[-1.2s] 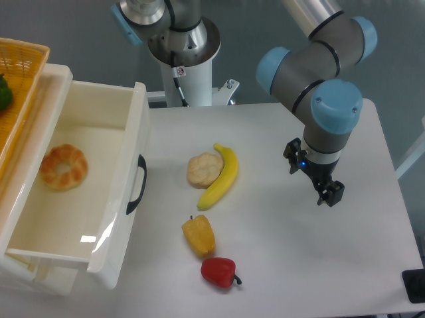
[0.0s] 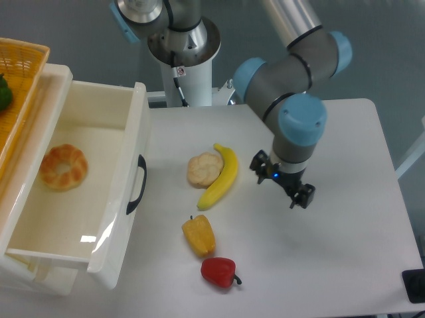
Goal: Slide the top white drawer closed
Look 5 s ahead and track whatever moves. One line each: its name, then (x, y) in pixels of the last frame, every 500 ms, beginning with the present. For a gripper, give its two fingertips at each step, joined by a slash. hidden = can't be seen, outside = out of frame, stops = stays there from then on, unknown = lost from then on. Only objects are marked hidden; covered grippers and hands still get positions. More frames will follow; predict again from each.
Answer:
white drawer with black handle: (80, 180) (80, 180) (80, 180) (80, 180) (80, 180) (80, 180) (77, 180) (73, 180) (70, 180) (63, 179) (56, 178)
ring-shaped bread roll: (64, 167) (64, 167) (64, 167) (64, 167) (64, 167) (64, 167) (61, 166) (57, 166) (53, 165) (44, 164) (34, 163)
gripper: (292, 204)/(263, 181) (263, 212)/(229, 195) (214, 219)/(205, 215) (189, 189)/(189, 189) (166, 190)/(166, 190) (156, 190)/(156, 190) (149, 189)/(149, 189) (139, 188)/(139, 188) (132, 185)/(132, 185) (125, 183)/(125, 183) (112, 180)/(112, 180)

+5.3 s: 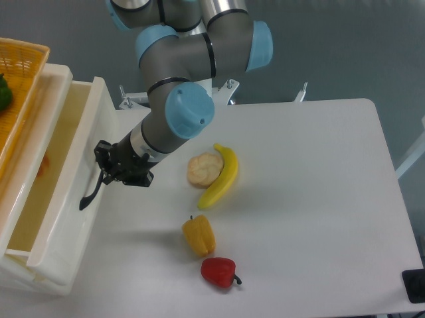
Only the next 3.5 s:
white drawer with black handle: (52, 178) (46, 176) (42, 175) (37, 174) stops
gripper: (105, 179)/(105, 179) (98, 179)/(98, 179) (90, 176)/(90, 176) (81, 174)/(81, 174) (89, 179)/(85, 177) (164, 210)/(144, 199) (238, 206)/(198, 190) (305, 192)/(270, 173)

